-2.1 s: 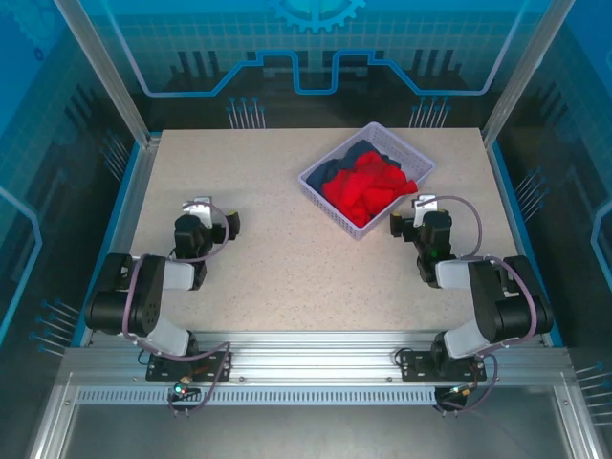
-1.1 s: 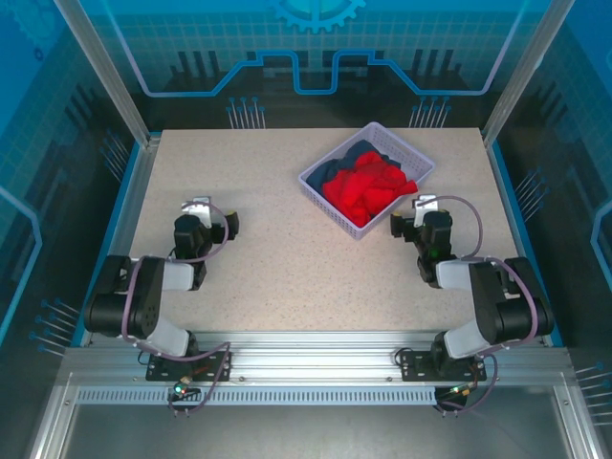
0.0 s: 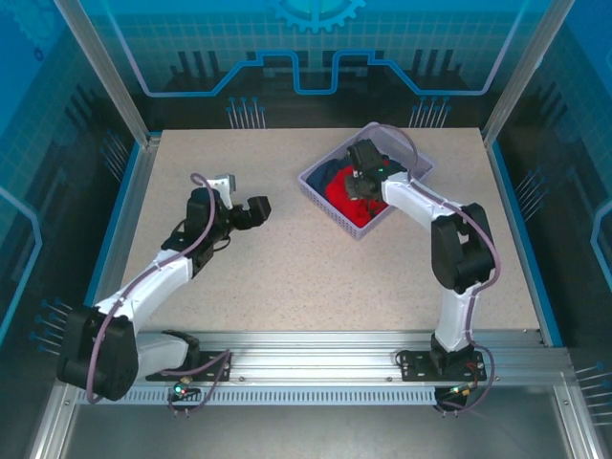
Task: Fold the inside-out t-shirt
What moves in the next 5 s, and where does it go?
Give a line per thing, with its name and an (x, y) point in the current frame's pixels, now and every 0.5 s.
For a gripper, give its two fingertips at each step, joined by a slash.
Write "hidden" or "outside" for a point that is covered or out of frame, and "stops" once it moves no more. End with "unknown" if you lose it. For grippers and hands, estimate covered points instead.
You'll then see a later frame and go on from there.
red t-shirt: (365, 189) (294, 211) (250, 231) (249, 241) (249, 241) (249, 241) (249, 241) (251, 240) (265, 235) (271, 232) (273, 230)
lavender plastic basket: (366, 179) (366, 179) (366, 179) (367, 179) (390, 181) (432, 183) (443, 180) (482, 168) stops
navy blue garment: (355, 180) (355, 180) (355, 180) (356, 181) (382, 185) (429, 190) (439, 187) (476, 173) stops
robot's left gripper: (237, 205)/(266, 201) (188, 211)/(216, 196) (162, 225)/(187, 203) (199, 233)/(226, 217) (201, 231)/(228, 216) (205, 229)/(232, 214) (208, 229)/(235, 216) (209, 241)/(238, 229) (241, 246)/(254, 242) (264, 221)/(264, 221) (262, 218)/(262, 218)
robot's right gripper: (356, 187)/(360, 187) (294, 133)/(296, 132) (248, 201)/(265, 189) (369, 200)/(402, 198) (419, 197)/(436, 198) (410, 174)/(433, 170) (397, 192)/(407, 188) (434, 159)/(447, 153) (327, 180)/(350, 167) (319, 241)/(339, 231) (312, 238)/(312, 238)

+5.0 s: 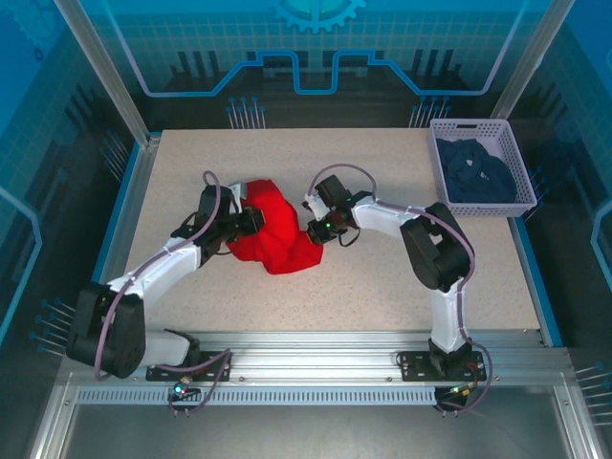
red t-shirt: (273, 230) (285, 230) (297, 229) (301, 231) (305, 232) (315, 227) (335, 225) (337, 231) (341, 223) (348, 195) (309, 232)
robot's left gripper: (261, 217)/(262, 217) (230, 167)/(233, 166) (236, 225)/(258, 221) (236, 253)/(262, 250) (206, 246)/(230, 234) (217, 244)/(239, 233) (256, 254)/(280, 251) (290, 270)/(311, 271) (323, 282)/(323, 282) (274, 166)/(275, 166) (205, 171)/(205, 170)
robot's right gripper: (312, 237)/(312, 237) (396, 114)/(397, 114) (374, 172)/(374, 172) (332, 227)/(350, 219) (287, 278)/(294, 269) (320, 201)/(320, 200) (361, 195)/(361, 195) (363, 196)/(363, 196) (362, 190)/(363, 190) (411, 119)/(411, 119) (353, 153)/(353, 153)

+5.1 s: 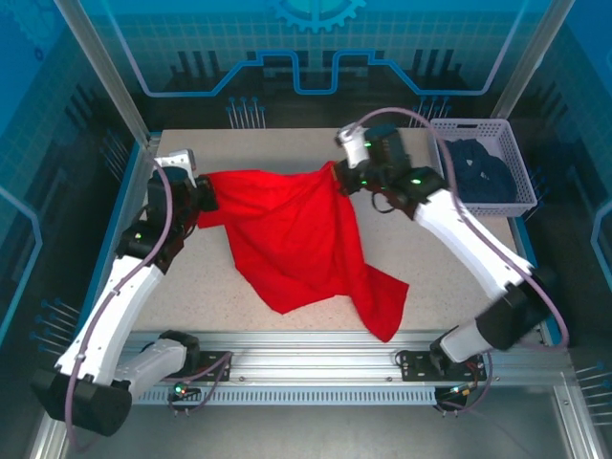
red t-shirt: (301, 240) (299, 252) (298, 259) (300, 259) (301, 259) (301, 258) (302, 257) (309, 218) (322, 175) (327, 177) (326, 202)
robot's left gripper: (204, 180)/(204, 180) (186, 215)/(187, 215) (190, 211)/(191, 211) (209, 219)/(209, 219) (213, 249)/(232, 241) (260, 209)/(283, 210) (280, 224)/(283, 225) (259, 170)/(260, 170) (186, 114)/(187, 114) (225, 63)/(226, 63) (247, 119)/(266, 118)
robot's right gripper: (337, 167)/(337, 167) (309, 243)/(322, 233) (339, 244)/(344, 244) (360, 204)/(360, 204) (376, 241)/(376, 241) (373, 235)/(373, 235) (372, 234)/(372, 234) (390, 175)/(390, 175) (484, 118)/(484, 118) (449, 75)/(449, 75) (377, 112)/(392, 108)

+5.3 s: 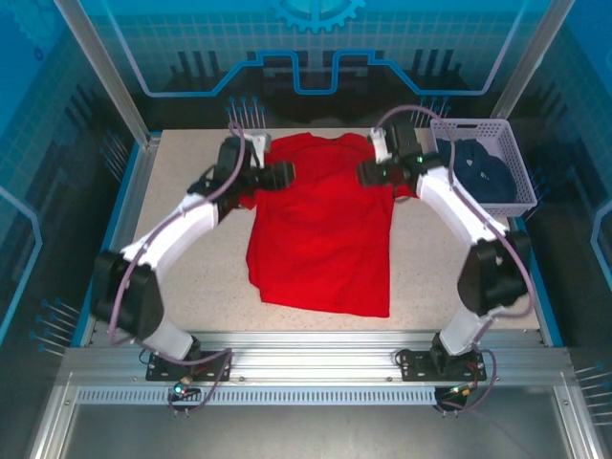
robot's left gripper: (268, 170)/(290, 170) (335, 295)/(341, 319) (334, 294)/(336, 303) (336, 291)/(337, 294) (332, 286)/(336, 293) (333, 289)/(334, 290) (333, 275)/(333, 275) (331, 270)/(331, 270) (322, 274)/(331, 289) (322, 273)/(322, 274) (342, 239)/(342, 239)
robot's right gripper: (363, 174)/(381, 170) (366, 248)/(383, 248) (368, 242)/(384, 242) (367, 259)/(383, 259) (360, 272)/(376, 272) (358, 273)/(374, 273) (345, 283)/(360, 276) (349, 274)/(350, 274) (347, 257)/(347, 257) (354, 260)/(354, 260) (344, 268)/(354, 260)

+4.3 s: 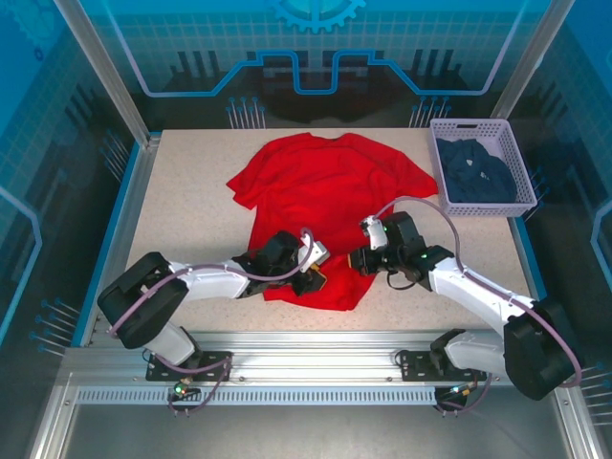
red t-shirt: (326, 213) (326, 212) (326, 210) (326, 207) (333, 206) (339, 206) (340, 204) (341, 201) (342, 200) (343, 199) (332, 194)
robot's left gripper: (319, 273)/(325, 280) (336, 253)/(336, 254) (330, 234)/(331, 234) (328, 221)/(329, 221) (346, 208)/(347, 208) (344, 207)/(344, 207) (339, 205)/(340, 205) (356, 191)/(356, 191) (360, 189)/(360, 189) (331, 178)/(331, 178) (306, 151)/(306, 151)
robot's right gripper: (350, 259)/(350, 259) (360, 256)/(375, 253) (321, 284)/(327, 277) (353, 242)/(358, 240) (357, 255)/(366, 251) (331, 251)/(341, 244) (325, 232)/(336, 225) (318, 219)/(331, 212) (308, 218)/(328, 208) (319, 212)/(343, 202) (327, 216)/(333, 213)

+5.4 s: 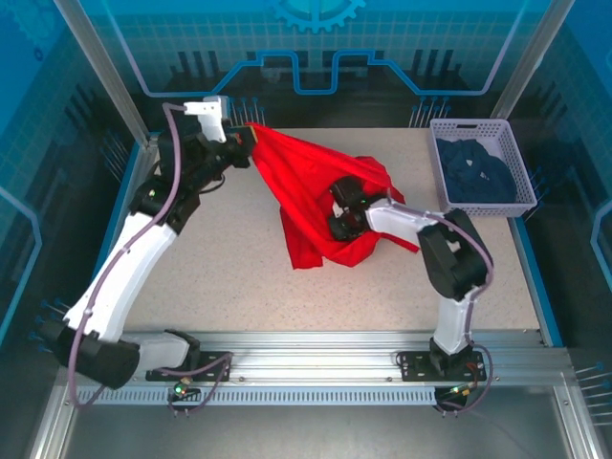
red t-shirt: (327, 196) (325, 208) (312, 210) (316, 209) (312, 208) (311, 221) (316, 214) (300, 213) (293, 215) (297, 219) (298, 221)
robot's left gripper: (252, 130)/(253, 130) (266, 154)/(267, 153) (218, 144)/(219, 144) (242, 196)/(243, 195) (236, 221)/(237, 221) (247, 202)/(265, 193) (287, 197)/(288, 197) (243, 209)/(243, 209) (257, 204)/(257, 203) stops
robot's right gripper: (339, 228)/(339, 228) (310, 216)/(310, 216) (310, 227)/(311, 227) (328, 163)/(328, 162) (332, 155)/(332, 155) (329, 175)/(329, 175) (334, 164)/(334, 164) (359, 166)/(359, 166) (284, 203)/(297, 195) (274, 197)/(281, 193) (299, 189)/(299, 189)

